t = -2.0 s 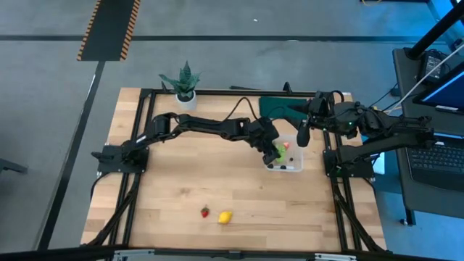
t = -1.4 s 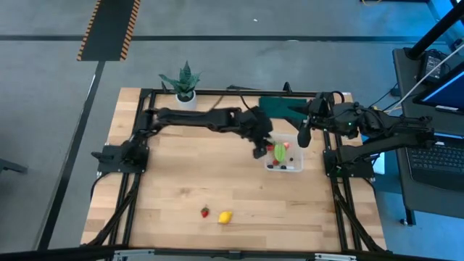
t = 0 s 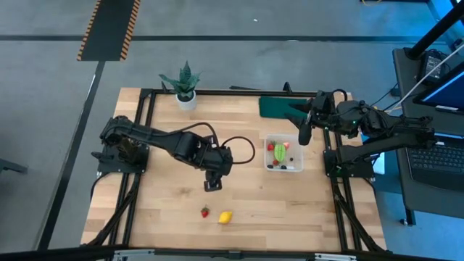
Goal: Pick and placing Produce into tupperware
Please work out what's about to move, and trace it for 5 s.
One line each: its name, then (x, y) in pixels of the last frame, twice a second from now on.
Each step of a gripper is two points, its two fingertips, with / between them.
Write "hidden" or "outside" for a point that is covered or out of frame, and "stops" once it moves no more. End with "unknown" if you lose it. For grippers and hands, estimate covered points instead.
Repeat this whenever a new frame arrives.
robot's left gripper: (220, 162)/(221, 171) (220, 161)/(221, 174) (219, 156)/(221, 175) (204, 172)/(207, 191) (206, 184)/(213, 201) (217, 199)/(223, 216) (219, 203)/(225, 219) (204, 201)/(212, 216) (200, 207)/(209, 220) stops

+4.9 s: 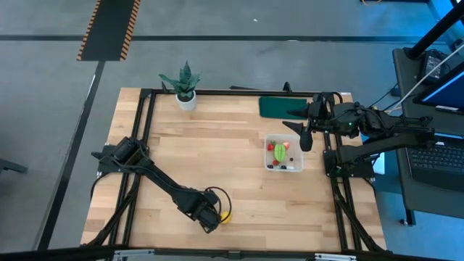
robot's left gripper: (201, 208)/(209, 217) (202, 208)/(209, 218) (202, 208)/(209, 218) (202, 208)/(209, 217) (202, 207)/(210, 216) (203, 207)/(210, 215) (205, 209)/(209, 214) (234, 187)/(238, 193) (267, 147)/(270, 151) (276, 140)/(278, 145) (276, 150)/(278, 155)

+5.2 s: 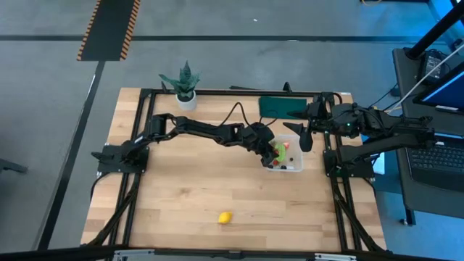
robot's left gripper: (276, 150)/(279, 155) (277, 151)/(279, 156) (277, 147)/(281, 156) (246, 152)/(247, 166) (232, 191)/(233, 205) (224, 214)/(228, 226) (229, 211)/(233, 224) (222, 209)/(226, 221) stops

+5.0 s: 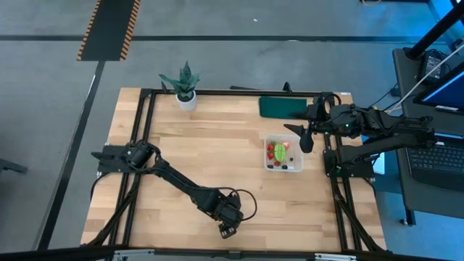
robot's left gripper: (224, 211)/(229, 223) (223, 211)/(227, 222) (227, 205)/(230, 216) (228, 208)/(231, 218) (229, 208)/(232, 217) (245, 190)/(248, 200) (274, 148)/(277, 158) (281, 146)/(284, 154) stops
robot's right gripper: (284, 126)/(287, 116) (284, 126)/(287, 116) (284, 126)/(288, 116) (285, 126)/(288, 116) (285, 126)/(288, 116) (285, 126)/(288, 116) (285, 126)/(288, 116) (286, 127)/(290, 117) (289, 126)/(293, 116) (314, 120)/(317, 110) (312, 124)/(315, 114)

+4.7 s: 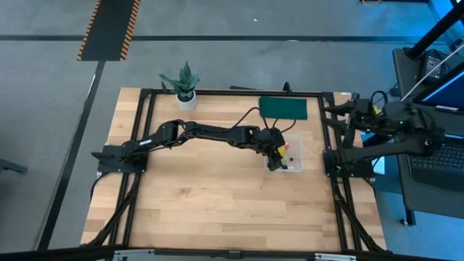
yellow lemon: (280, 152) hidden hidden (272, 157) stops
robot's left gripper: (280, 149)/(283, 157) (280, 148)/(283, 156) (279, 147)/(282, 156) (278, 139)/(281, 151) (257, 87)/(260, 104) (192, 78)/(201, 96) (177, 97)/(187, 111) (171, 111)/(180, 122) (169, 118)/(175, 130) (169, 115)/(176, 126) (175, 118)/(181, 128)
robot's right gripper: (320, 120)/(322, 110) (310, 127)/(312, 117) (308, 130)/(310, 121) (305, 131)/(307, 122) (306, 130)/(308, 121) (306, 117)/(313, 111) (298, 120)/(304, 113) (300, 115)/(307, 109) stops

